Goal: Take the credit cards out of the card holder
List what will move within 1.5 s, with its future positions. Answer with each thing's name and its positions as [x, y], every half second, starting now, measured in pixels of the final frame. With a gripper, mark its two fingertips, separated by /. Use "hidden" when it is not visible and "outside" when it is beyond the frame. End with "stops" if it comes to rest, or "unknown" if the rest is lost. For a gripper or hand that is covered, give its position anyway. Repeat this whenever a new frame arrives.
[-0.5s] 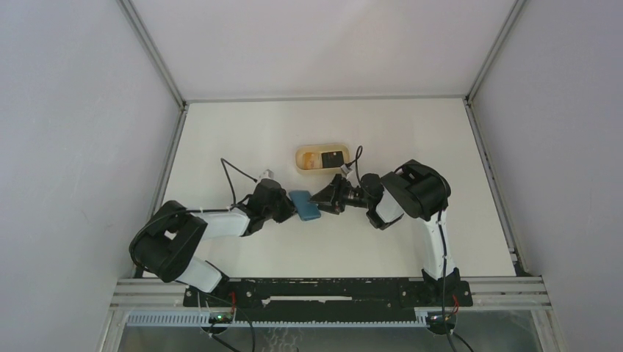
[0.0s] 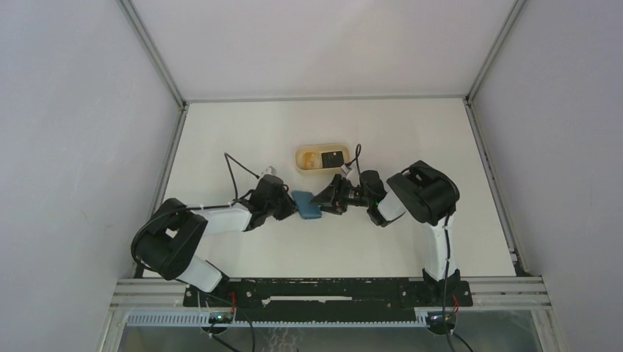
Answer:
robot's left gripper: [299, 208]/[299, 208] [261, 206]/[280, 195] [230, 186]/[253, 174] [224, 178]/[246, 166]
robot's right gripper: [310, 200]/[315, 206] [328, 183]/[343, 187] [359, 168]/[379, 172] [368, 170]/[389, 176]

